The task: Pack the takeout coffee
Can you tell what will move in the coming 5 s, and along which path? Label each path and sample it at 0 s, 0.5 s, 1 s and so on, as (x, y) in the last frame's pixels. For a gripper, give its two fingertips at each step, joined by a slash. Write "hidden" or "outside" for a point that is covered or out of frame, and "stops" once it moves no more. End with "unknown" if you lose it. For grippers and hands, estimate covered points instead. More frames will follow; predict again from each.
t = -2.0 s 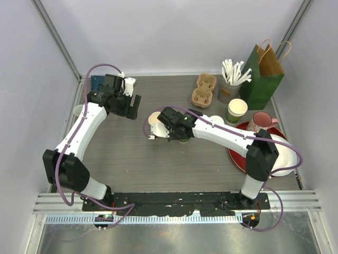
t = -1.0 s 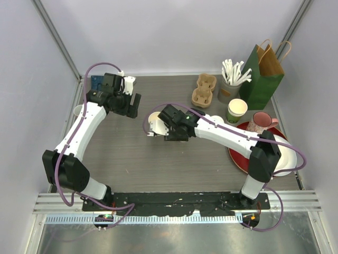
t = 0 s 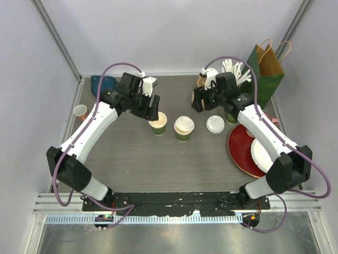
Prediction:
robot's left gripper: (145, 114)/(157, 118) (153, 119)/(165, 124) (155, 121)/(166, 126) (155, 121)/(166, 126) stops
robot's right gripper: (192, 107)/(203, 102) (189, 110)/(195, 106) (185, 114)/(190, 109) (184, 118)/(188, 113) (184, 120)/(187, 116) (185, 119)/(186, 117) (186, 114)/(187, 113) (184, 118)/(185, 116) (186, 118)/(187, 116) (185, 119)/(186, 117) (183, 118)/(184, 116)

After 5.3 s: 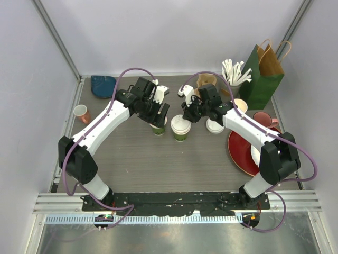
robot's left gripper: (152, 120)/(164, 126) (152, 120)/(163, 126) (154, 121)/(165, 127) (161, 122)/(172, 128) (161, 122)/(172, 128) (171, 123)/(172, 124) (179, 124)/(179, 124) (179, 129)/(180, 129) (179, 126)/(179, 127) (179, 130)/(179, 130) (177, 124)/(177, 125)
robot's right gripper: (183, 118)/(184, 116) (184, 120)/(185, 119) (184, 120)/(185, 119) (184, 121)/(186, 119) (183, 122)/(188, 116) (183, 115)/(183, 115) (181, 122)/(181, 122) (183, 131)/(183, 131) (183, 125)/(183, 125) (184, 129)/(184, 129) (184, 120)/(184, 120)

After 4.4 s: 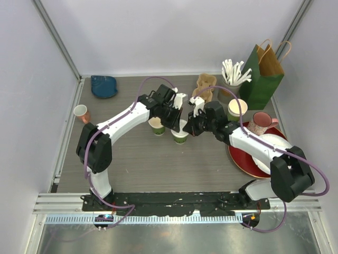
robot's left gripper: (179, 130)/(179, 131) (178, 124)/(178, 124) (175, 127)/(175, 127) (175, 121)/(175, 121) (174, 125)/(174, 125) (167, 108)/(176, 112) (137, 104)/(152, 107) (136, 105)/(151, 109) stops
robot's right gripper: (184, 129)/(184, 129) (183, 118)/(183, 118) (185, 128)/(185, 128) (182, 116)/(182, 116) (183, 125)/(183, 125) (189, 108)/(193, 106) (208, 115)/(220, 114) (209, 119)/(216, 118) (209, 119)/(212, 119) (209, 118)/(209, 118) (206, 110)/(206, 110)

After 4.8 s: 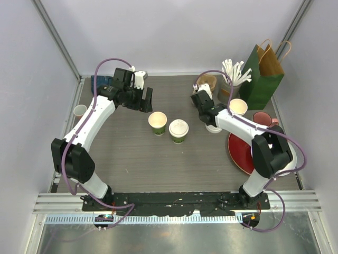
robot's left gripper: (137, 106)/(151, 110) (129, 108)/(143, 109) (120, 107)/(134, 107) stops
robot's right gripper: (209, 114)/(209, 114) (179, 100)/(179, 100) (152, 124)/(152, 124) (153, 123)/(153, 123) (153, 124)/(153, 124) (153, 125)/(153, 125) (154, 124)/(154, 124) (155, 124)/(155, 124) stops

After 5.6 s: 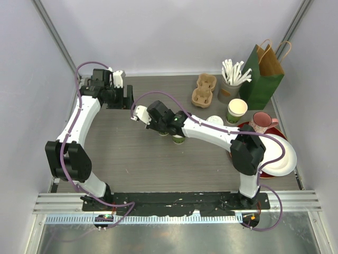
robot's left gripper: (121, 107)/(135, 107) (121, 107)/(135, 107) (122, 107)/(136, 108) (138, 108)/(138, 108) (154, 113)/(154, 113) (158, 115)/(158, 115) (157, 110)/(157, 110) (157, 116)/(157, 116) (153, 103)/(156, 104) (135, 99)/(150, 103) (130, 99)/(145, 103)
robot's right gripper: (158, 124)/(158, 124) (157, 127)/(158, 123) (153, 128)/(157, 118) (162, 106)/(162, 106) (163, 107)/(163, 107) (165, 117)/(165, 117) (163, 108)/(163, 108) (165, 116)/(165, 116) (163, 103)/(168, 100) (217, 74)/(235, 72) (257, 65)/(272, 65)

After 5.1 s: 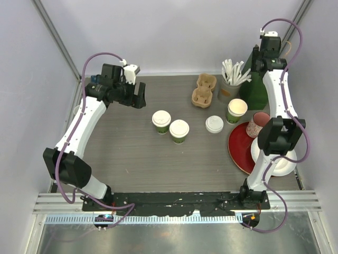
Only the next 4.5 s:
green paper bag: (261, 77) (269, 59) (237, 32) (156, 83) (140, 138) (141, 149) stops
robot's left gripper: (130, 100)/(145, 104) (130, 100)/(145, 104) (118, 97)/(134, 100) (72, 98)/(88, 92) (71, 102)/(87, 96) (78, 102)/(93, 96) (82, 102)/(98, 98) (91, 103)/(106, 101) stops
robot's right gripper: (257, 68)/(267, 68) (263, 67)/(263, 67) (230, 25)/(230, 25) (150, 98)/(150, 98) (149, 148)/(149, 148) (147, 156)/(148, 149) (155, 104)/(164, 88) (196, 74)/(205, 70) (198, 89)/(205, 84) (200, 92)/(206, 87)

